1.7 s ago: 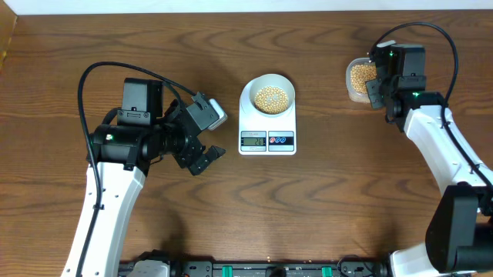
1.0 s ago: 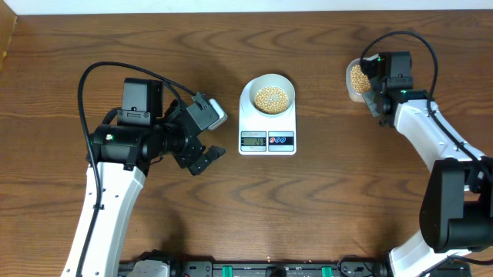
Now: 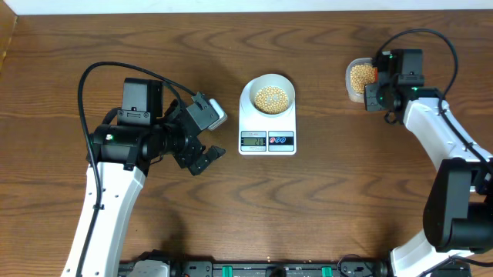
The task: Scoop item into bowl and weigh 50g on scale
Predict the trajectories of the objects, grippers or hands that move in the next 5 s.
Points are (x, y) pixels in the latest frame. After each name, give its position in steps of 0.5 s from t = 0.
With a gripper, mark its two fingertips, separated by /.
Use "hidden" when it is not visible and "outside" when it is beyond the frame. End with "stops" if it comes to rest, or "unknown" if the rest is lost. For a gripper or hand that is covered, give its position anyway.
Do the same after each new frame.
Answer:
red plastic scoop: (380, 78) (381, 81) (382, 84) (387, 85) (393, 83) (392, 82) (391, 78) (391, 73) (389, 67) (369, 66) (339, 69)
robot's right gripper: (375, 93)/(375, 93) (376, 93)/(376, 93) (382, 94)/(382, 94) (392, 93)/(392, 93) (399, 91)/(399, 91) (396, 89)/(396, 89) (399, 88)/(399, 88) (397, 82)/(397, 82) (396, 77)/(396, 77) (377, 74)/(377, 74) (346, 77)/(346, 77)

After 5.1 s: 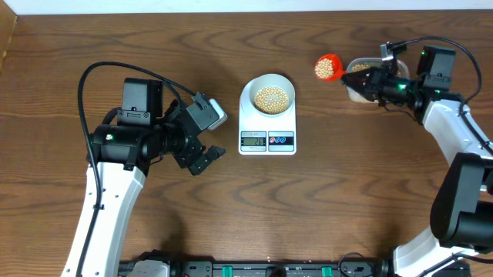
red plastic scoop: (333, 70) (318, 72) (303, 76) (289, 82) (282, 86) (280, 86) (280, 85) (281, 84) stops
robot's right gripper: (342, 78)/(342, 78) (329, 80)/(329, 80) (316, 81)/(316, 81) (301, 90)/(301, 90) (291, 94)/(291, 94) stops

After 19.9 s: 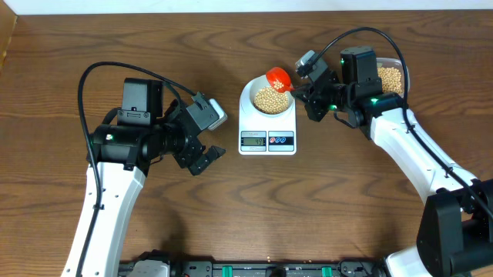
red plastic scoop: (282, 82) (282, 82) (282, 82) (281, 83) (281, 84) (282, 84) (284, 84) (284, 82) (286, 76) (321, 62) (371, 58)
robot's right gripper: (293, 92)/(293, 92) (293, 92)/(293, 92) (293, 92)/(293, 92) (293, 92)/(293, 92) (291, 94)/(291, 94) (291, 94)/(291, 94) (294, 93)/(294, 93) (293, 91)/(293, 91) (295, 85)/(295, 85) (332, 71)/(332, 71) (381, 71)/(381, 71)

